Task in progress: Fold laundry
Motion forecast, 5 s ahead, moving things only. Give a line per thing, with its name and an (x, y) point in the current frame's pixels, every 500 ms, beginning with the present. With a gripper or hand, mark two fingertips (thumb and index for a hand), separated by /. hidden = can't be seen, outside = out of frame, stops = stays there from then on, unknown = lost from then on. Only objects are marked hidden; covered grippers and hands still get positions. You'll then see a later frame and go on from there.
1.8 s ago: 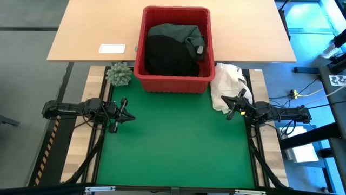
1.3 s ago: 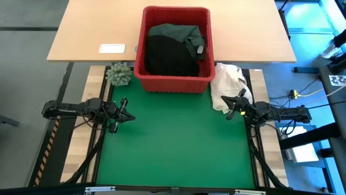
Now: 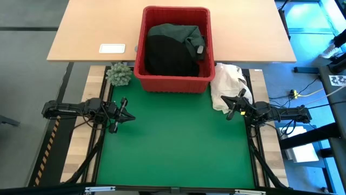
left gripper: (135, 118)/(135, 119) (135, 118)/(135, 119) (135, 116)/(135, 118) (138, 94)/(139, 96) (142, 72)/(143, 75) (146, 60)/(147, 64) (150, 55)/(152, 60) (154, 49)/(157, 56) (155, 47)/(159, 54) (157, 44)/(162, 52) (159, 43)/(164, 50)
human hand: outside outside outside outside outside outside outside (128, 183)/(109, 166) (134, 176)/(117, 159) (140, 168)/(126, 152) (144, 164)/(132, 149)

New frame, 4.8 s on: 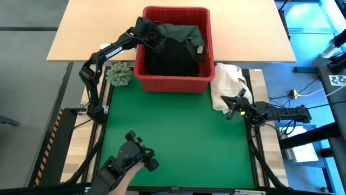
black garment: (170, 56) (170, 56) (170, 56) (170, 56) (169, 61) (164, 84) (159, 128) (158, 144) stops
left gripper: (158, 42)/(164, 51) (160, 43)/(164, 50) (161, 44)/(163, 48) (162, 45)/(163, 47) (158, 51)/(159, 53) (149, 74)/(149, 76) (155, 105)/(154, 107) (164, 113)/(164, 115) (165, 115)/(165, 116) (166, 116)/(165, 119) (167, 120)/(165, 128)

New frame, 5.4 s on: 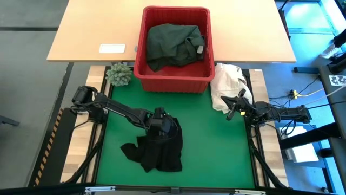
left gripper: (169, 123)/(164, 133) (169, 125)/(163, 135) (168, 126)/(164, 133) (167, 127)/(165, 131) stops
right gripper: (221, 96)/(221, 97) (221, 96)/(221, 97) (221, 96)/(221, 97) (222, 95)/(221, 97) (223, 94)/(222, 95) (224, 93)/(223, 95) (222, 98)/(221, 99) (217, 106)/(217, 108) (210, 113)/(210, 114) (203, 119)/(203, 120) (198, 126)/(198, 127)

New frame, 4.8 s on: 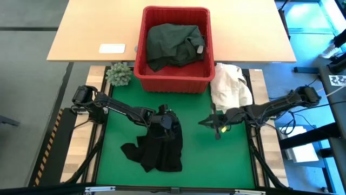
left gripper: (168, 124)/(167, 127) (168, 125)/(166, 131) (168, 128)/(164, 137) (167, 132)/(161, 142) (158, 134)/(151, 143) (147, 145)/(140, 154) (144, 153)/(135, 161) (143, 156)/(134, 163) (142, 155)/(137, 161) (148, 153)/(144, 157) (154, 150)/(152, 152)
right gripper: (198, 122)/(198, 123) (197, 131)/(197, 133) (190, 136)/(190, 138) (184, 140)/(185, 141) (182, 138)/(185, 147) (181, 136)/(185, 148) (181, 135)/(184, 147) (181, 134)/(183, 146) (181, 133)/(183, 146) (181, 131)/(182, 143) (180, 128)/(182, 140)

